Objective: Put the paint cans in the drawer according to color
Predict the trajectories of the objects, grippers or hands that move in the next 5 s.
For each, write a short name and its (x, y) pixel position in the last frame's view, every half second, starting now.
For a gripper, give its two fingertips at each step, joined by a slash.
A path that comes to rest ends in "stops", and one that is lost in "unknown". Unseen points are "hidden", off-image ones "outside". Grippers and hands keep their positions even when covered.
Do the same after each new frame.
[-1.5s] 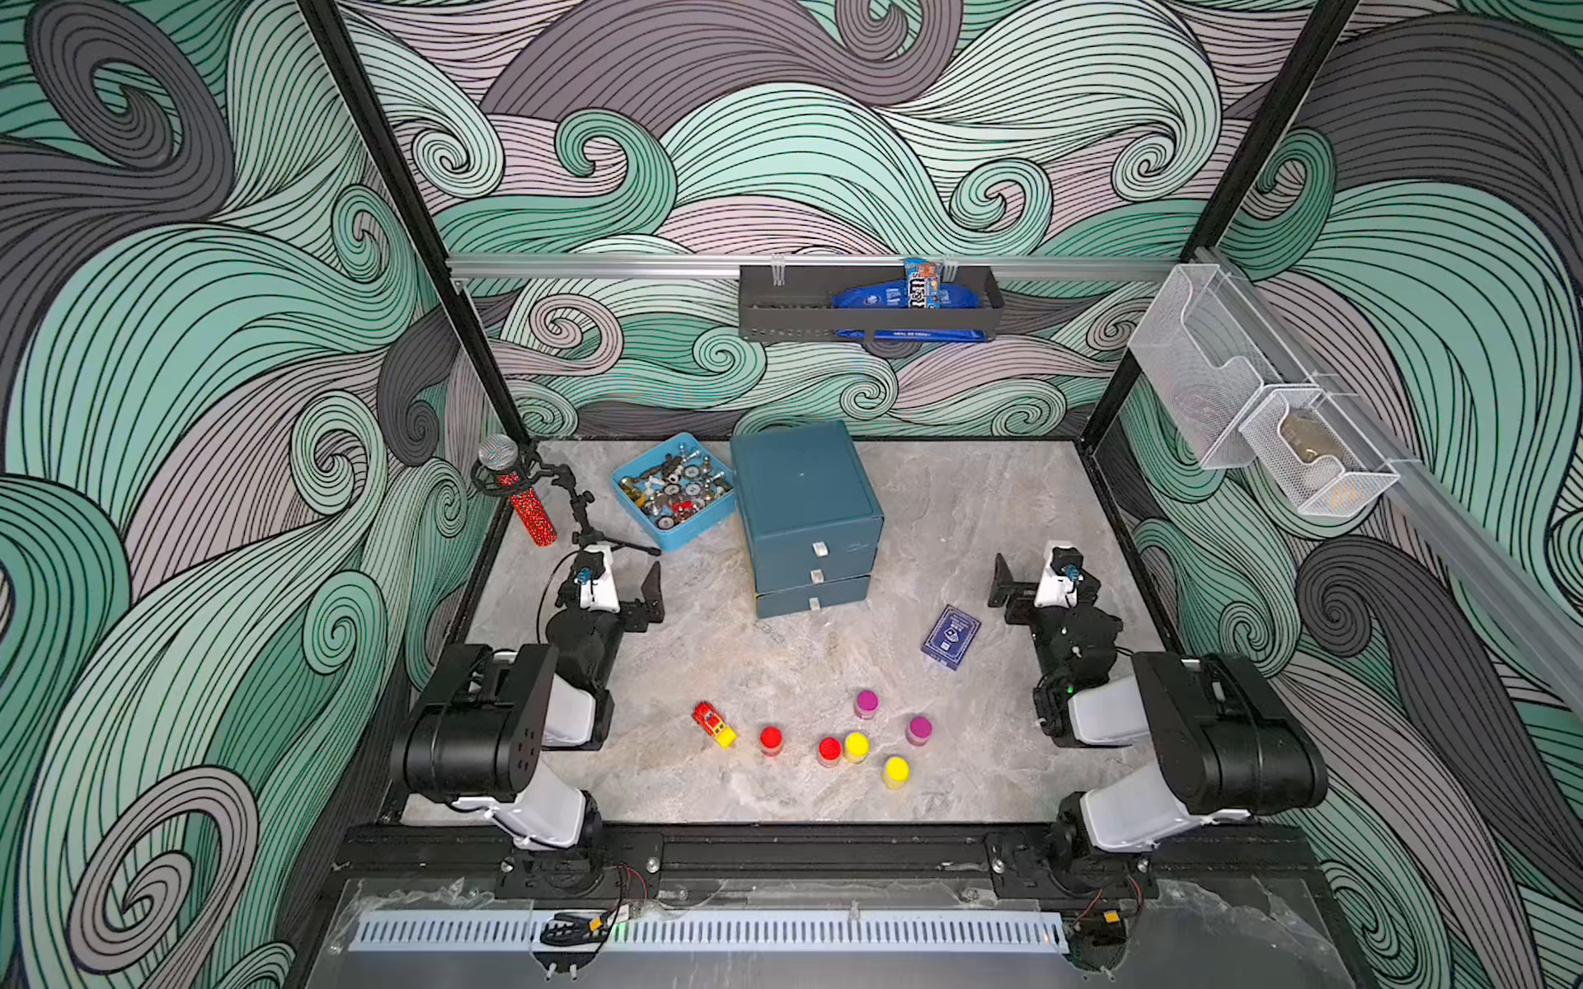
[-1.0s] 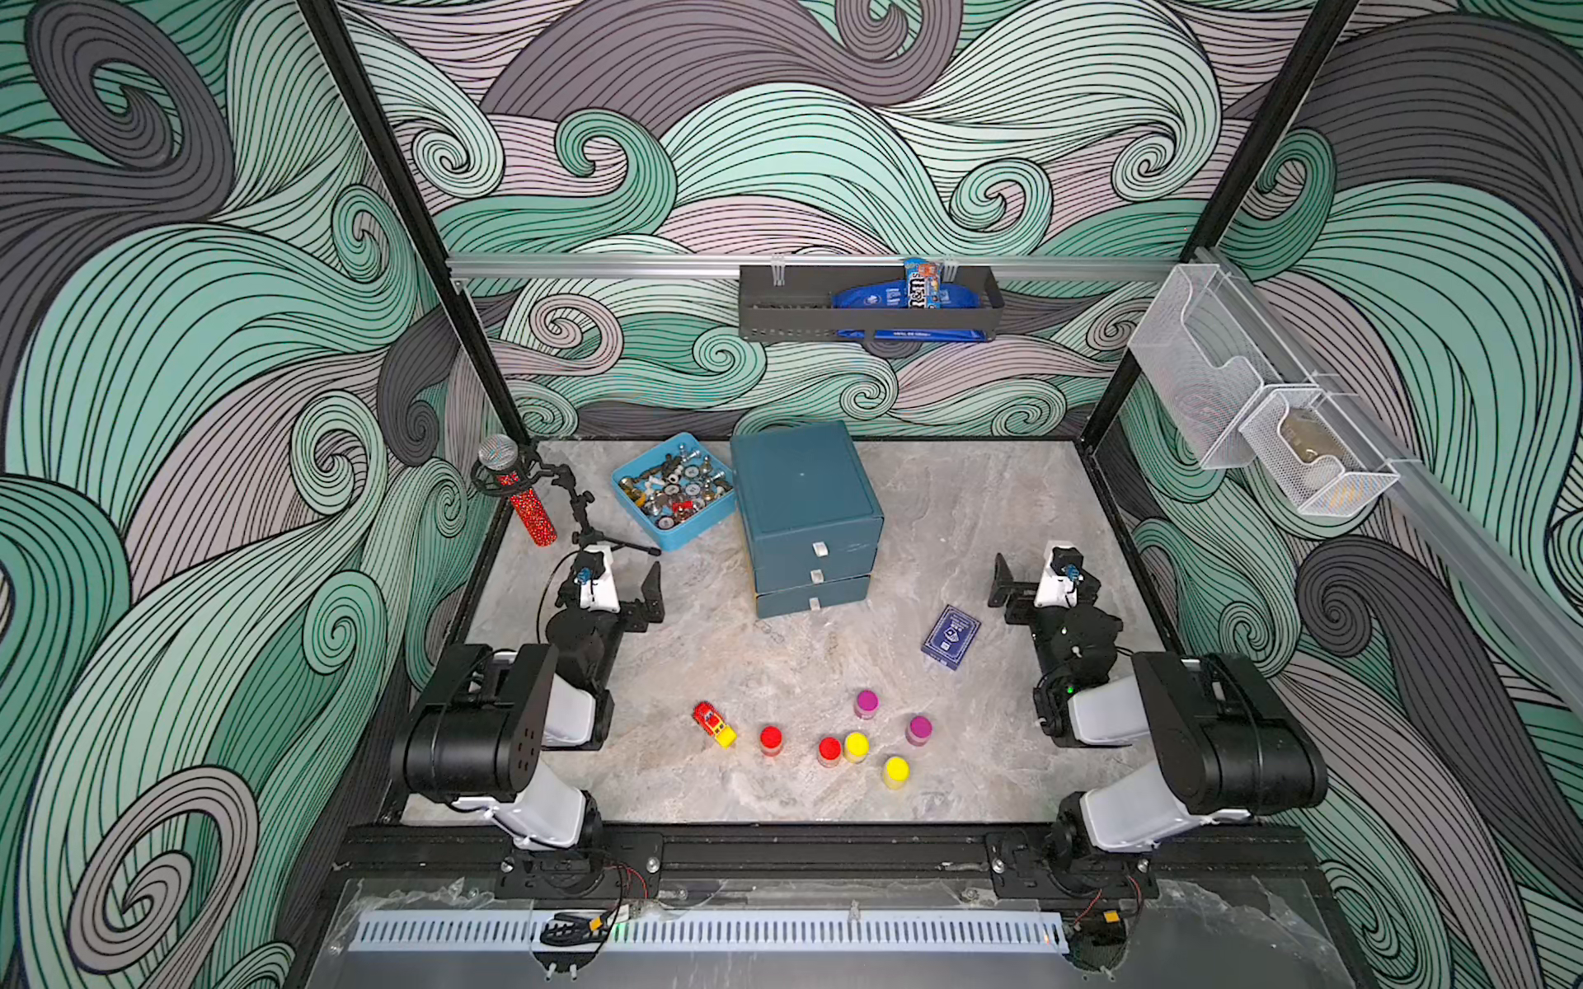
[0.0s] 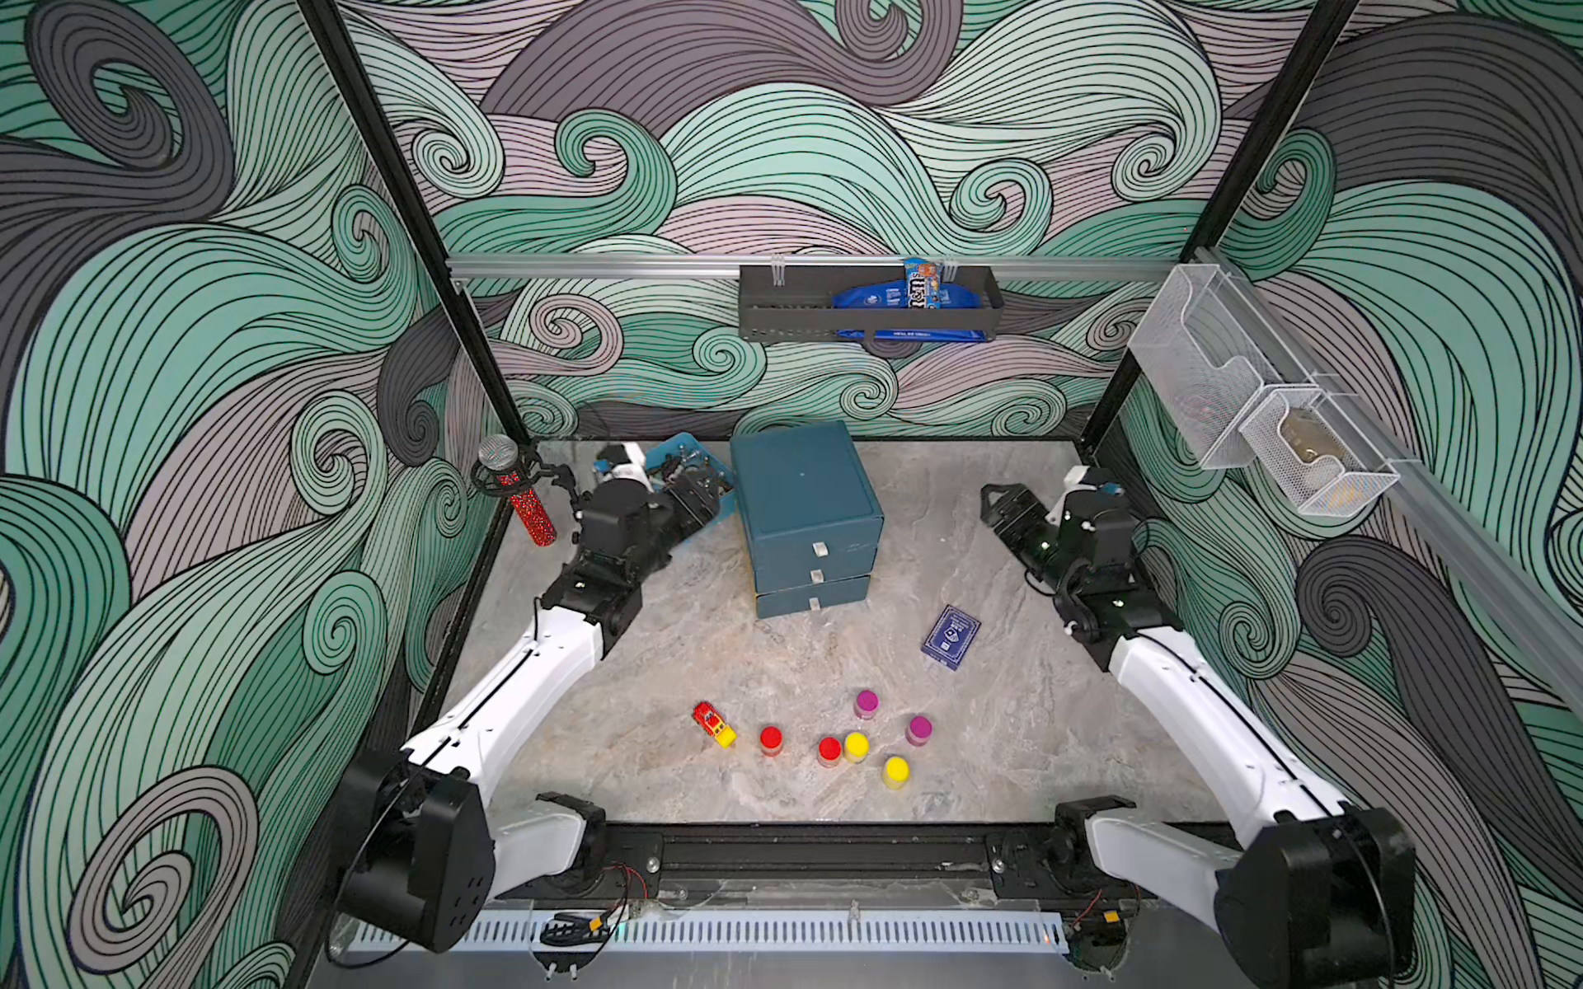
left gripper: (693, 457)/(725, 487) (707, 492)/(722, 527) (722, 527)/(720, 568) (737, 561)/(717, 608) stops
right gripper: (982, 494)/(1017, 487) (927, 511)/(953, 503) (871, 527)/(890, 518) (816, 544)/(826, 534) (814, 548)/(824, 540) (816, 551)/(824, 545) (831, 579)/(839, 574) (843, 606)/(851, 601) (873, 650)/(888, 640) (863, 722)/(873, 700) (891, 685)/(900, 662)

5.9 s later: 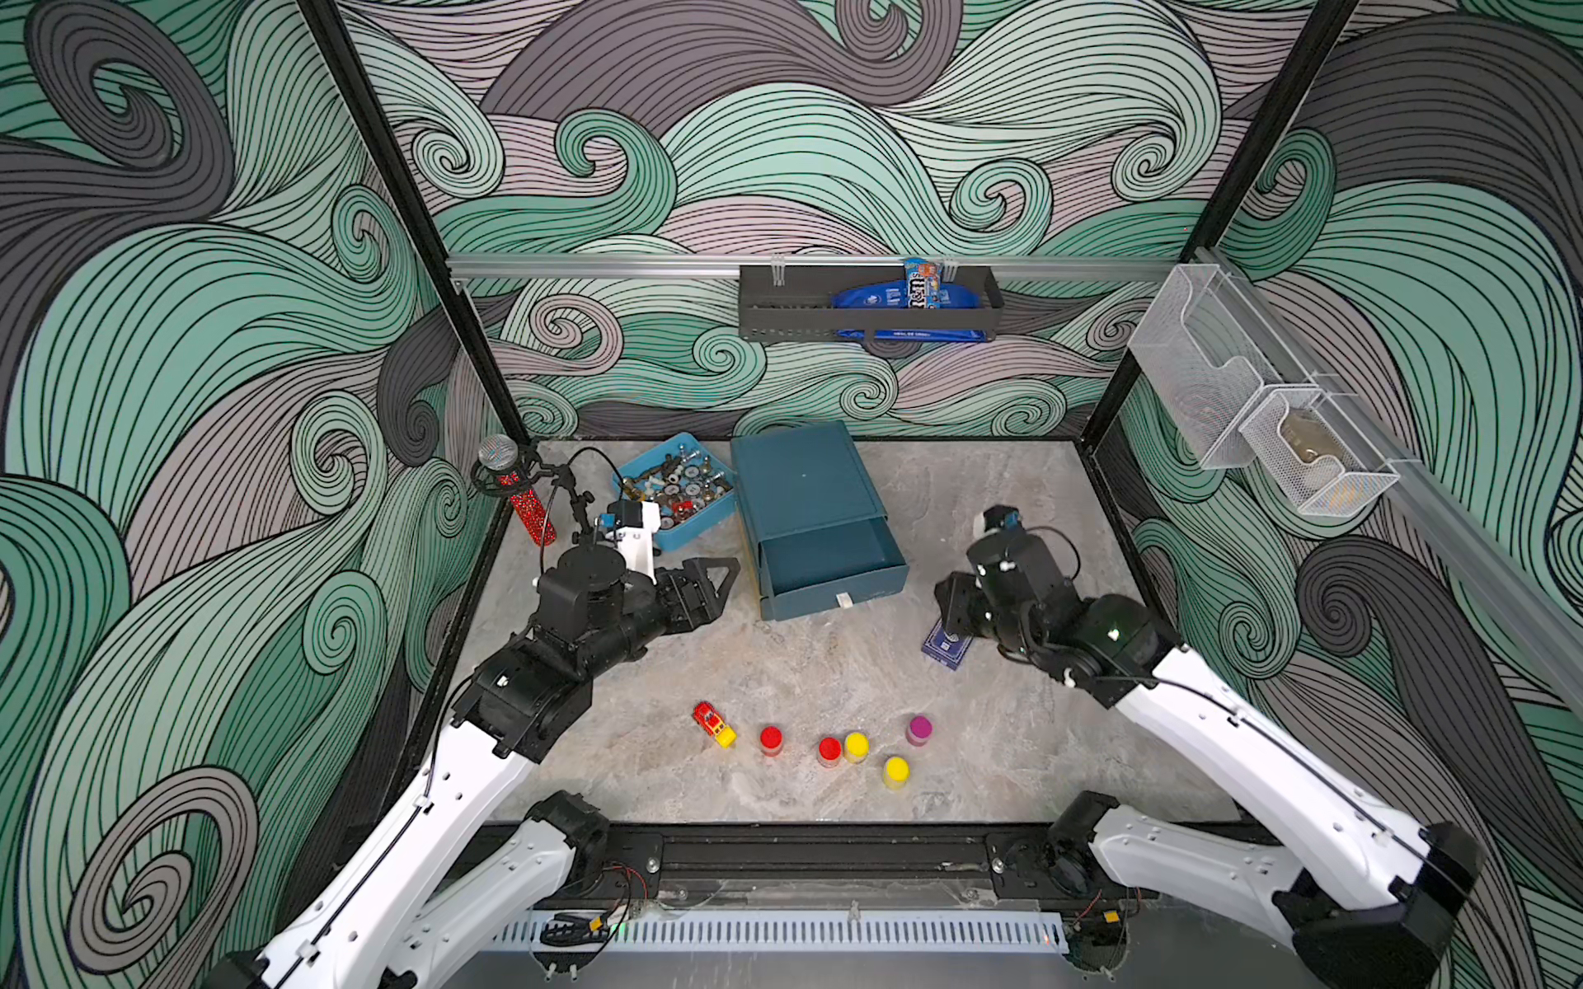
right gripper: (942, 618)/(947, 593) (866, 575)/(871, 550) (852, 568)/(859, 544) (864, 588)/(869, 559) (930, 685)/(933, 648) (913, 752)/(913, 715) (913, 742)/(915, 717) (904, 695)/(904, 669) (836, 571)/(839, 546) (825, 583)/(833, 561) (833, 604)/(842, 584)

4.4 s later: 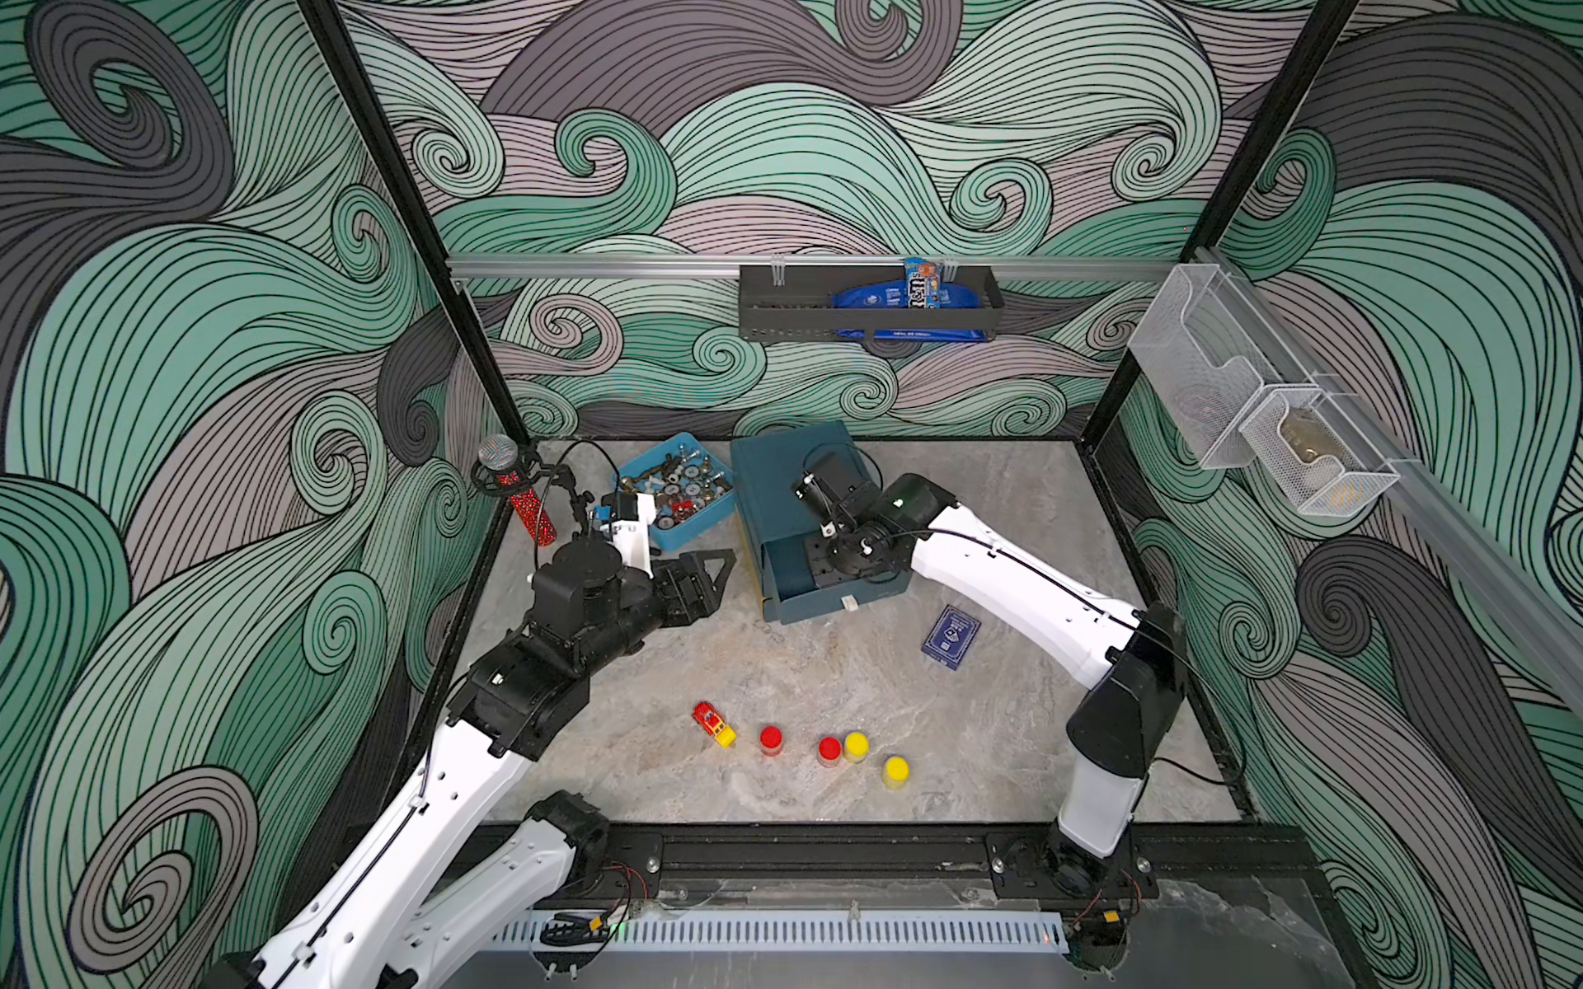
left gripper: (735, 551)/(717, 603) (736, 550)/(718, 601) (736, 549)/(719, 599) (737, 549)/(720, 598) (737, 549)/(720, 598) (737, 549)/(720, 598) (735, 556)/(717, 605) (695, 575)/(733, 590) (681, 577)/(725, 594) stops
right gripper: (824, 579)/(831, 556) (831, 599)/(841, 579) (839, 620)/(850, 602) (840, 621)/(852, 605) (832, 593)/(842, 579) (820, 554)/(830, 542) (828, 570)/(838, 557) (840, 564)/(852, 554) (836, 577)/(848, 568) (824, 591)/(836, 582) (814, 585)/(827, 578)

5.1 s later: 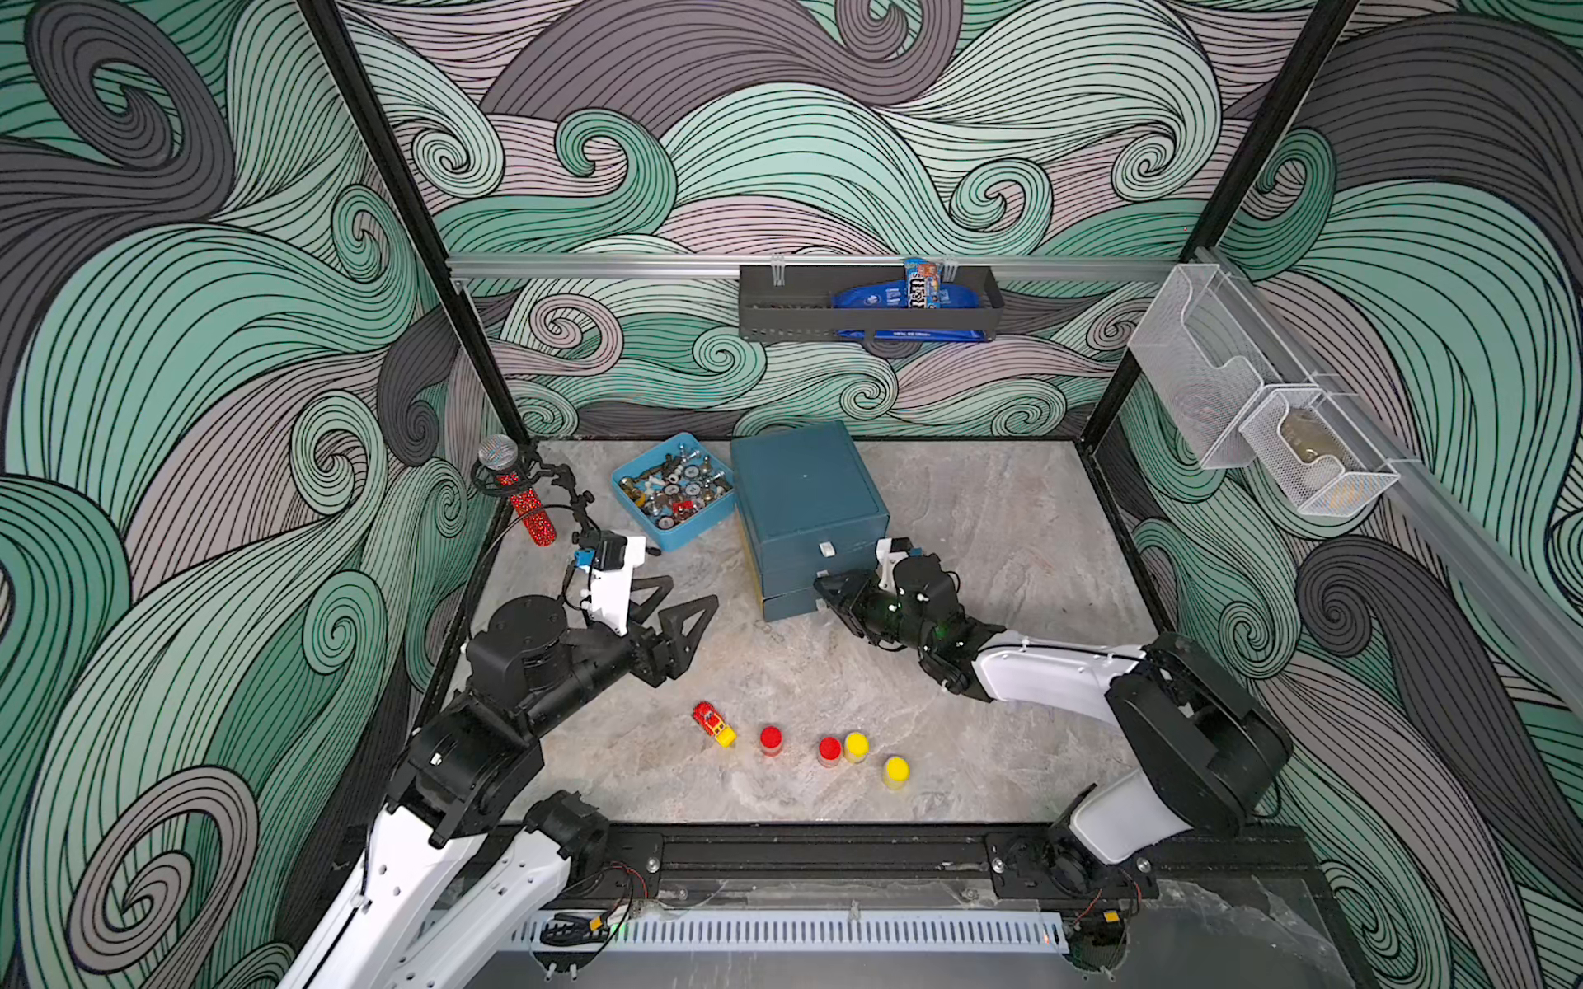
teal middle drawer: (819, 576) (819, 576) (822, 581) (826, 587) (832, 599) stops
right gripper: (814, 584)/(826, 576) (819, 581)/(826, 576) (823, 590)/(831, 585) (831, 606)/(838, 601) (845, 637)/(853, 632) (862, 649)/(874, 640) (854, 737)/(864, 716) (849, 759)/(861, 736) (846, 755)/(859, 735) (872, 633)/(876, 608) (868, 607)/(872, 583)

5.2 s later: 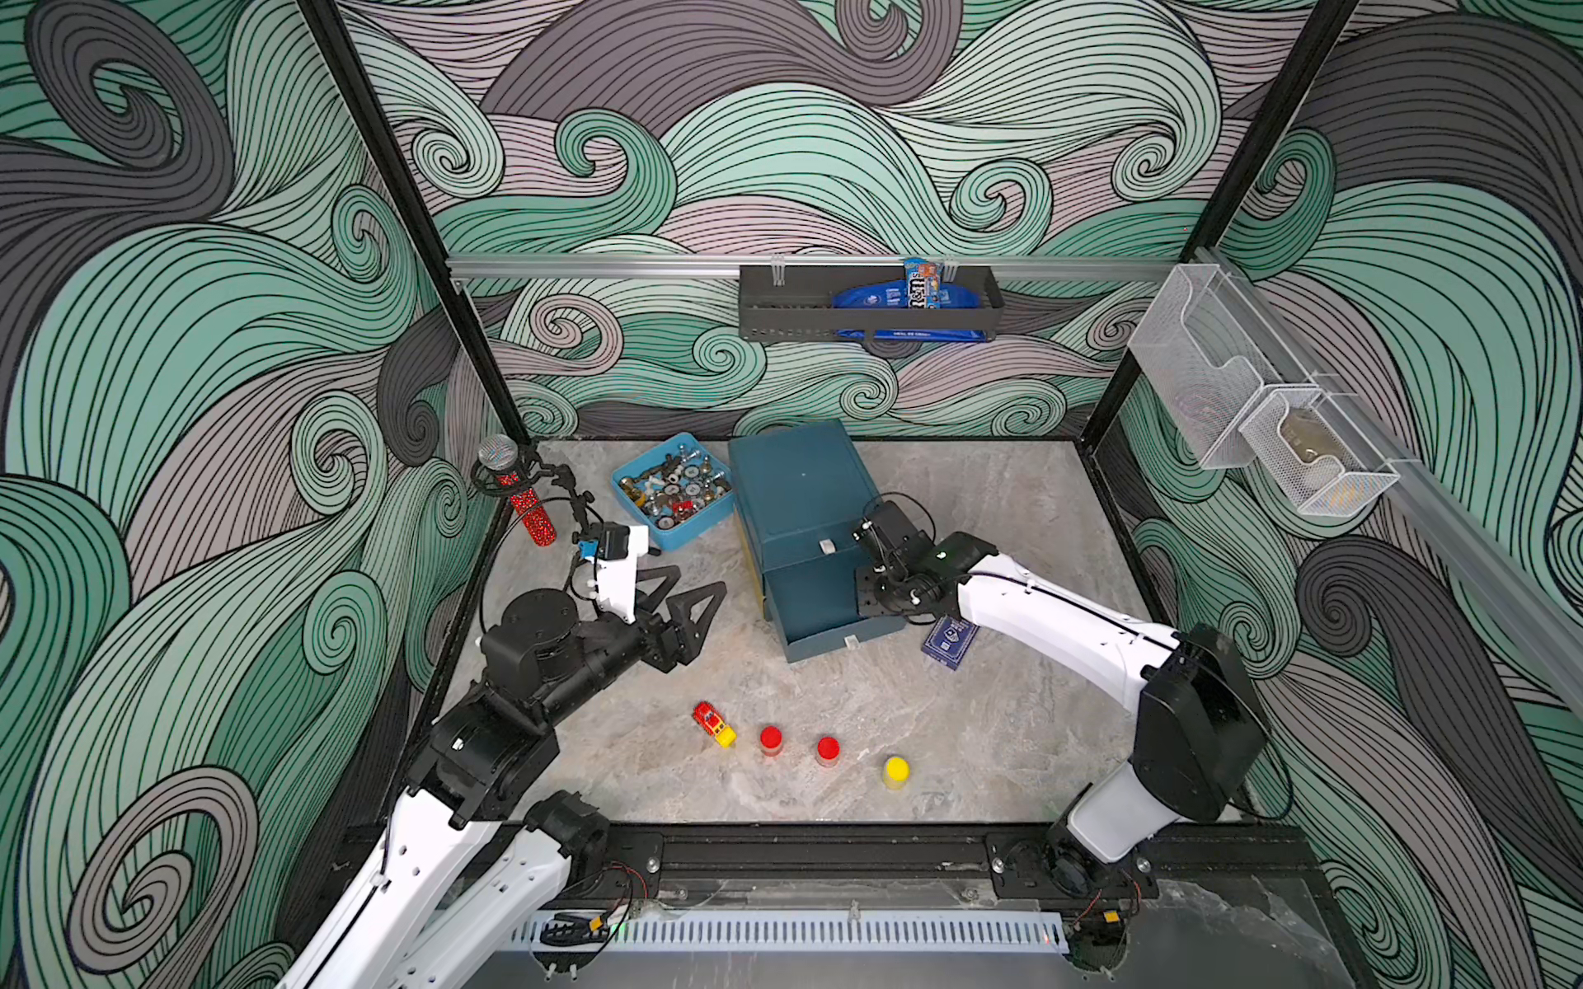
yellow paint can: (895, 771) (895, 771) (895, 771) hidden hidden hidden hidden hidden (839, 606) stops
right gripper: (863, 608)/(868, 586) (863, 608)/(868, 579) (884, 720)/(876, 685) (889, 794)/(880, 760) (890, 782)/(885, 757) (839, 647)/(836, 621) (825, 616)/(827, 591) (831, 617)/(832, 591) (846, 617)/(845, 585) (862, 670)/(874, 659) (850, 654)/(860, 646)

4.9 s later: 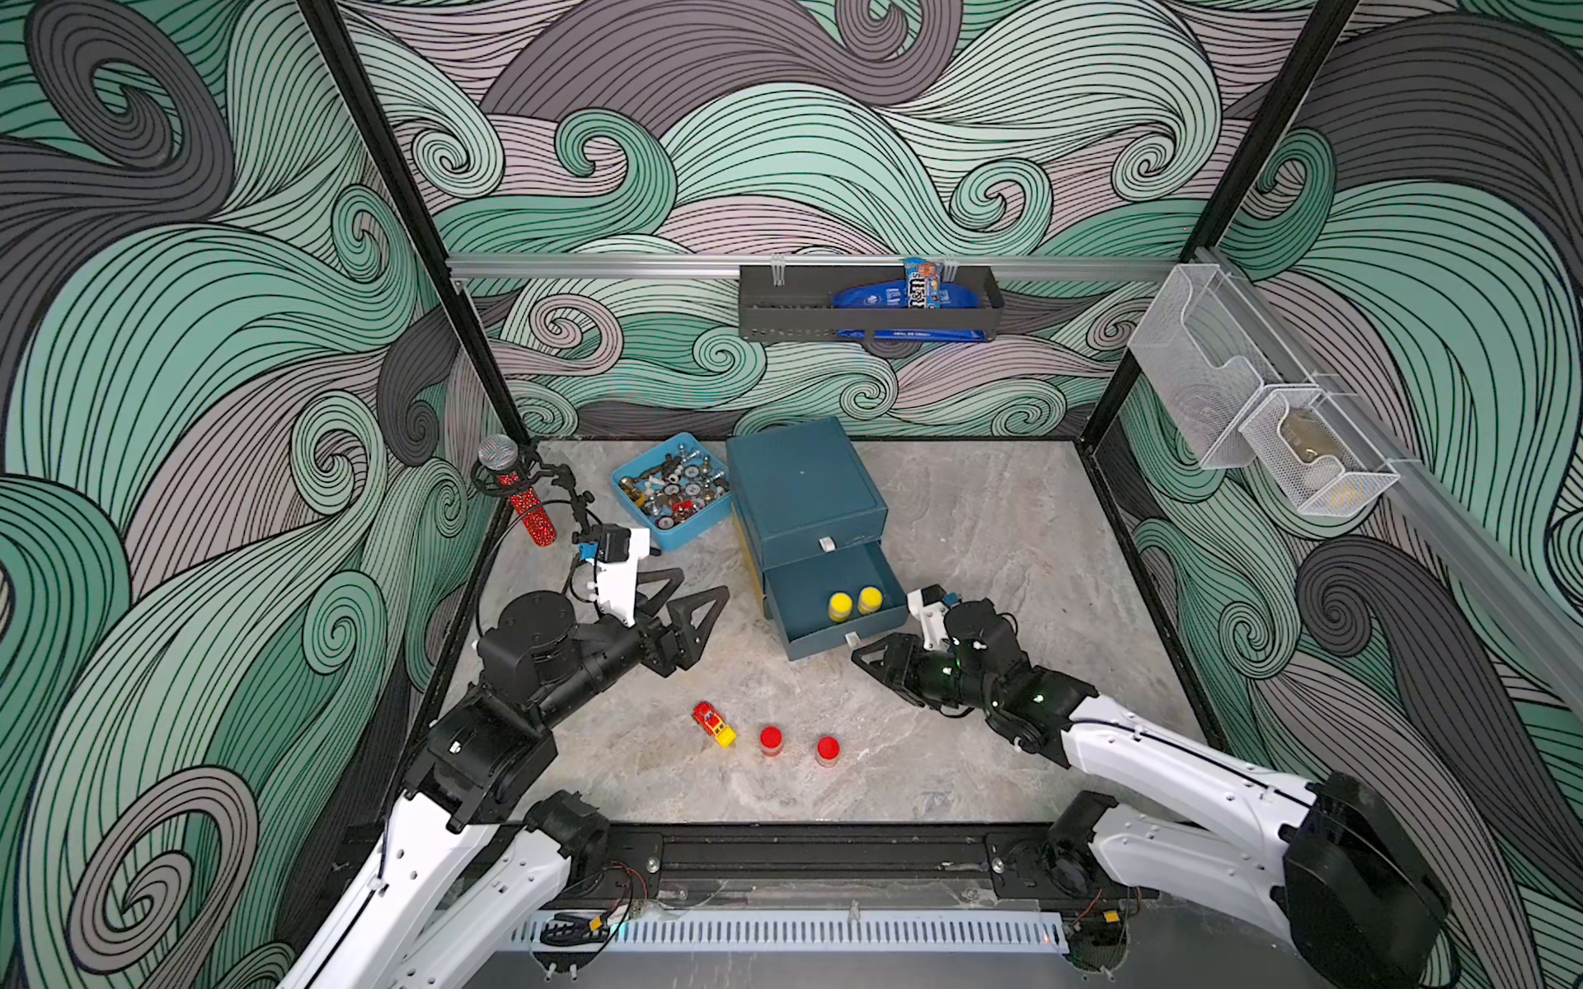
teal middle drawer: (836, 601) (836, 601) (833, 596) (827, 585) (819, 574) stops
yellow paint can: (868, 601) (868, 601) (865, 591) (856, 575) (848, 559) hidden hidden hidden hidden hidden hidden
yellow paint can: (839, 606) (839, 606) (835, 598) (826, 580) (819, 564) hidden hidden hidden hidden hidden hidden
right gripper: (851, 655)/(861, 648) (846, 645)/(856, 638) (841, 632)/(851, 627) (832, 611)/(842, 606) (819, 588)/(829, 583) (815, 578)/(825, 571) (817, 583)/(827, 575) (824, 603)/(834, 593) (811, 598)/(821, 591) (814, 601)/(821, 593) (823, 636)/(831, 631)

